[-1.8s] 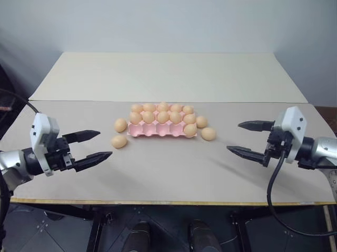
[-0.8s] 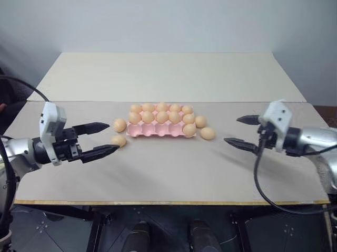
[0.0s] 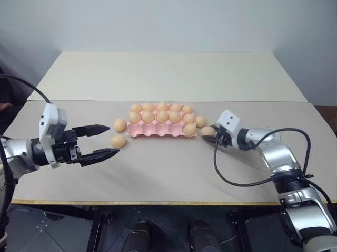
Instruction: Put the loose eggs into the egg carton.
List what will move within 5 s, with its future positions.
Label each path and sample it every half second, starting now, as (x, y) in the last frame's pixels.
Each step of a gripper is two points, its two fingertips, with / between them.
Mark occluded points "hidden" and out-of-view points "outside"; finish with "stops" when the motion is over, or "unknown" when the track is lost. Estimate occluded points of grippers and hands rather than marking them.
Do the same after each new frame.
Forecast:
brown egg: (209, 132) (191, 130) (173, 127) (173, 127) (174, 127) (173, 127) (171, 127) (168, 128) (169, 128) (171, 128) (172, 128)
brown egg: (201, 121) hidden hidden (199, 126) (199, 126) (199, 127) (197, 114) (182, 101) (166, 117) (157, 127) (157, 128)
brown egg: (118, 141) (117, 141) (115, 141) (117, 141) (117, 141) (116, 141) (114, 142) (112, 143) (112, 142) (114, 142) (116, 142)
brown egg: (120, 125) (118, 125) (116, 125) (118, 125) (118, 125) (118, 125) (115, 126) (113, 126) (114, 126) (116, 125) (117, 125)
left gripper: (110, 128)/(120, 150) (108, 129)/(118, 150) (105, 129)/(117, 150) (91, 128)/(103, 148) (88, 127)/(100, 147) (90, 126)/(103, 147) (91, 123)/(104, 145) (91, 122)/(103, 143) (90, 124)/(103, 145) (88, 125)/(100, 146) (85, 130)/(98, 148)
right gripper: (209, 126)/(201, 137) (193, 121)/(184, 130) (176, 117)/(167, 123) (231, 119)/(217, 138) (230, 121)/(217, 138) (208, 121)/(197, 134) (201, 109)/(191, 121) (185, 95)/(174, 107) (167, 107)/(156, 117) (181, 109)/(169, 124) (218, 117)/(206, 137)

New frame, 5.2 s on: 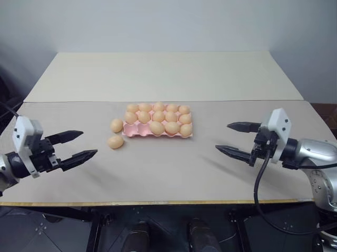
brown egg: (172, 128) (174, 129) (177, 129) (177, 129) (177, 129) (177, 129) (176, 128) (176, 128) (177, 128) stops
brown egg: (156, 128) (159, 128) (162, 128) (161, 128) (161, 128) (162, 128) (162, 128) (161, 128) (163, 128) stops
brown egg: (115, 142) (118, 141) (121, 140) (129, 134) (139, 125) (148, 119) (147, 127) (147, 127) (148, 127) stops
brown egg: (116, 125) (120, 125) (123, 124) hidden hidden hidden (122, 126) (121, 125) (122, 124) stops
left gripper: (84, 132)/(98, 150) (93, 147)/(114, 159) (106, 132)/(125, 142) (121, 126)/(137, 136) (133, 120)/(147, 129) (143, 114)/(155, 123) (137, 101)/(151, 118) (83, 125)/(98, 143) (78, 128)/(97, 142) (108, 113)/(127, 119) (116, 113)/(133, 119)
right gripper: (227, 125)/(215, 146) (233, 122)/(221, 143) (230, 120)/(217, 141) (229, 119)/(216, 140) (229, 118)/(215, 140) (230, 118)/(214, 139) (230, 116)/(214, 137) (231, 122)/(219, 144) (233, 123)/(221, 144) (232, 118)/(220, 140) (232, 118)/(220, 141)

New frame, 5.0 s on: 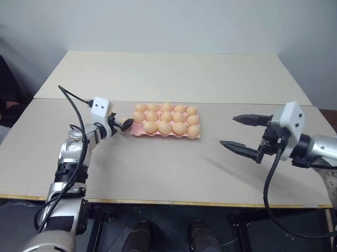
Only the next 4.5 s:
brown egg: (124, 124) (124, 124) (123, 124) (123, 124) (122, 124) (121, 124) (122, 124) (112, 122) (126, 123) (135, 128)
left gripper: (116, 113)/(133, 119) (116, 116)/(133, 122) (116, 118)/(133, 123) (114, 115)/(131, 120) (112, 117)/(129, 121) (113, 121)/(129, 125) (116, 121)/(130, 124) (106, 119)/(120, 123) (121, 120)/(135, 125) (115, 112)/(132, 122)
right gripper: (232, 118)/(220, 141) (231, 120)/(218, 143) (229, 121)/(217, 145) (228, 123)/(216, 146) (228, 122)/(215, 145) (228, 121)/(215, 144) (226, 120)/(213, 144) (225, 120)/(212, 143) (221, 121)/(207, 144) (221, 121)/(206, 144)

